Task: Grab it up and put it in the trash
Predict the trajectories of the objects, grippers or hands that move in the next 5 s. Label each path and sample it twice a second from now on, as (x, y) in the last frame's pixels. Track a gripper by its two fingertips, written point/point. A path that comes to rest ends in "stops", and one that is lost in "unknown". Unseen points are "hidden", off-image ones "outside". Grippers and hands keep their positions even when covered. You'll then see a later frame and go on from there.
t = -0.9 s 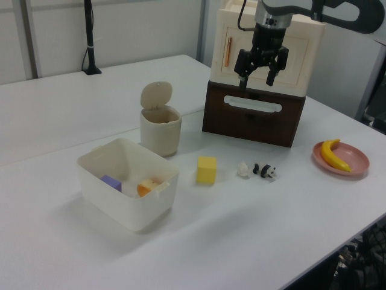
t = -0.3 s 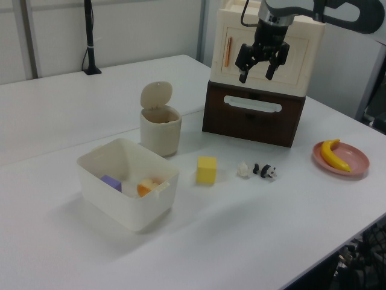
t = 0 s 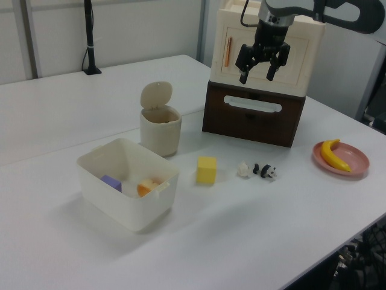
crumpled white paper ball: (244, 170) (244, 170) (244, 170) (244, 170) (244, 170) (244, 170) (244, 170) (244, 170) (244, 170) (237, 156) (228, 137)
gripper: (268, 79)/(243, 82) (265, 98)/(240, 101) (256, 125)/(243, 138) (253, 131)/(253, 146) (248, 142)/(249, 159) (244, 149)/(245, 166) (246, 155)/(248, 172) (245, 160)/(247, 177) (245, 167)/(246, 177) (240, 167)/(240, 170) (230, 137)/(229, 139)

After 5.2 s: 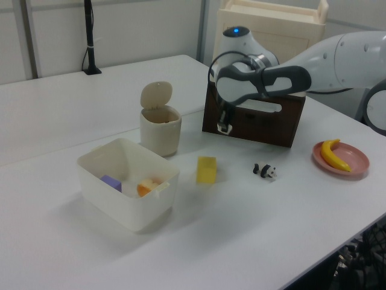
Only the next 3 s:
crumpled white paper ball: (224, 128) (194, 109) (173, 101) (170, 107) (169, 109) hidden hidden
gripper: (225, 127)/(224, 130) (195, 109)/(193, 112) (174, 101)/(171, 103) (171, 107)/(168, 109) (173, 105)/(165, 111) (178, 99)/(162, 113) (214, 97)/(192, 110)

